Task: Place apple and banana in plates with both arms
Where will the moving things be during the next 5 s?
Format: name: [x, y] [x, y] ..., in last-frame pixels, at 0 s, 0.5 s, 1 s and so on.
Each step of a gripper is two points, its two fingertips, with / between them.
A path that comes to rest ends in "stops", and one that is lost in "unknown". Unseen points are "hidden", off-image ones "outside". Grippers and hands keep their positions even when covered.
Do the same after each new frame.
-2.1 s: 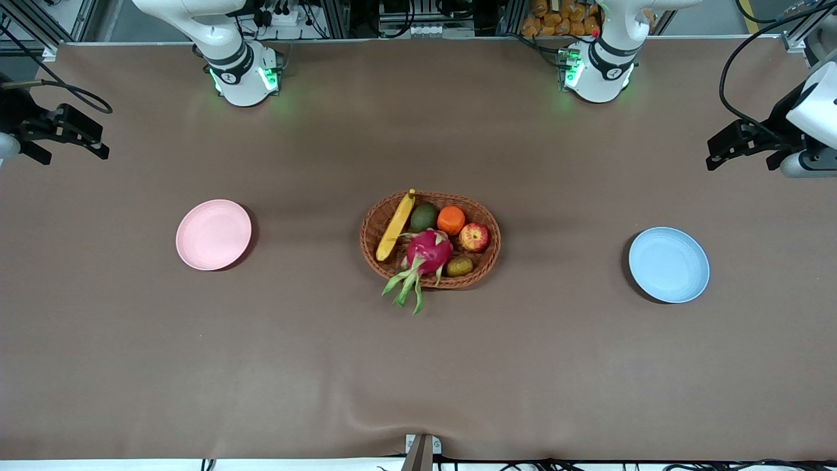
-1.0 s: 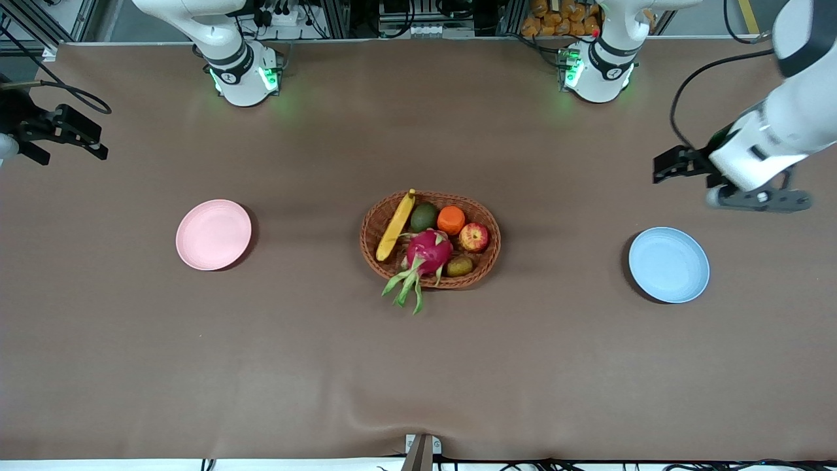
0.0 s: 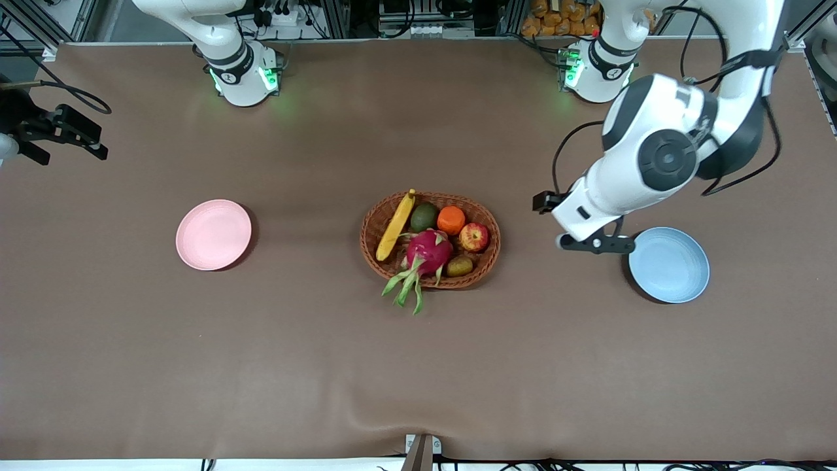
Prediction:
robot's left gripper: [542, 211]/[584, 213] [497, 217]/[537, 217] [474, 229]/[512, 226] [459, 237]/[495, 233] [453, 237]/[487, 232] [454, 237]/[489, 233] [455, 239]/[490, 235] stops

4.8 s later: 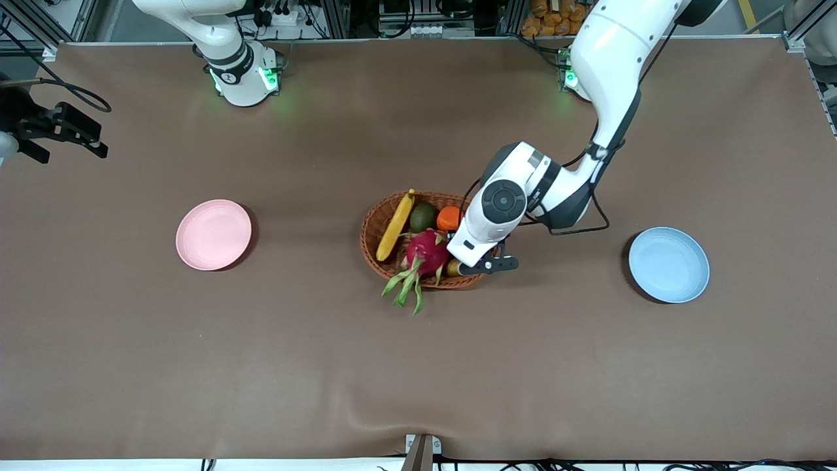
red-yellow apple: hidden hidden hidden [578, 253] [625, 251] [662, 253] [669, 256] stops
robot's left gripper: [458, 243]/[484, 240] [478, 239]/[507, 235] [514, 245]/[544, 244] [563, 252]/[593, 254] [616, 252]/[646, 256] [655, 251]/[682, 258] [661, 254]/[688, 262] [661, 254]/[691, 265] [664, 262]/[702, 275] [678, 268]/[720, 284] [673, 273]/[716, 290]
robot's right gripper: [50, 158]/[104, 153] [50, 158]/[104, 154] [53, 159]/[106, 153] [53, 158]/[107, 153] [52, 158]/[106, 153] [59, 163]/[112, 158] [152, 191]/[199, 179] [273, 193]/[318, 188] [369, 179]/[408, 182] [393, 184]/[425, 189] [396, 189]/[420, 194]

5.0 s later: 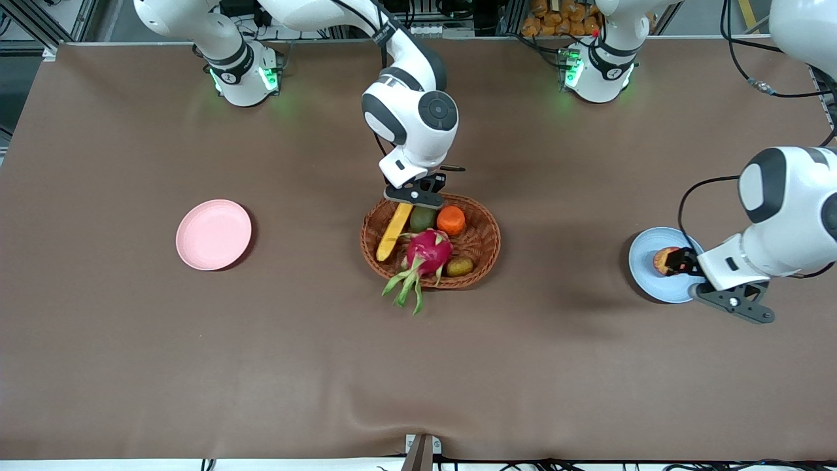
yellow banana: [396, 225] [396, 225] [396, 226] [396, 226] [397, 227] [392, 227] [337, 234] [273, 237] [203, 230] [185, 222] [188, 225]
robot's left gripper: [671, 273]/[714, 290] [657, 246]/[703, 259] [693, 203]/[744, 210] [726, 173]/[781, 177] [728, 153]/[785, 155] [730, 175]/[785, 175] [724, 160]/[780, 157] [726, 156]/[781, 153] [728, 161]/[784, 157] stops
robot's right gripper: [396, 189]/[420, 193] [399, 191]/[419, 195] [400, 193]/[417, 196] [402, 194]/[415, 197] [407, 195]/[413, 197] [408, 191]/[413, 193] [374, 194]/[380, 196] [281, 195]/[288, 197] [191, 185]/[199, 186] [176, 180]/[183, 180] [186, 186]/[193, 186]

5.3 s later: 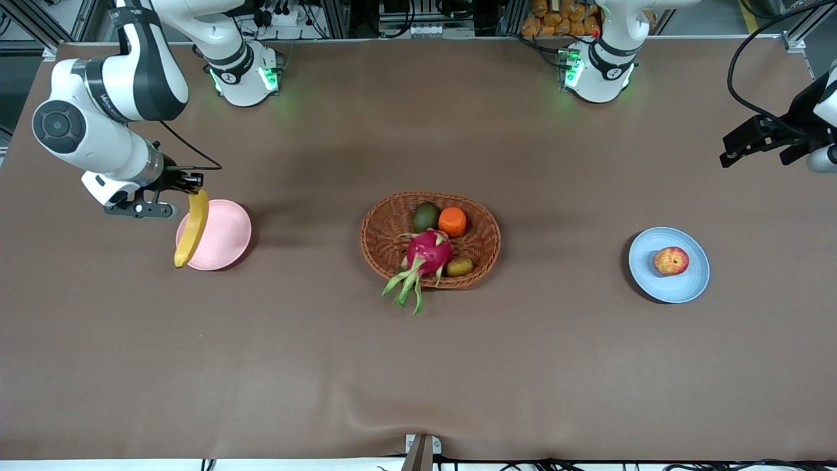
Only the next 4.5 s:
yellow banana: [192, 228] [195, 229] [203, 230] [208, 230] stops
robot's right gripper: [188, 189]/[194, 189] [190, 191]/[196, 191] [200, 195]/[206, 195] [205, 195]/[211, 195] [207, 194]/[213, 194] [196, 191]/[221, 193] [159, 189]/[198, 192] [98, 180]/[145, 182] [63, 175]/[114, 174] [56, 177]/[109, 175]

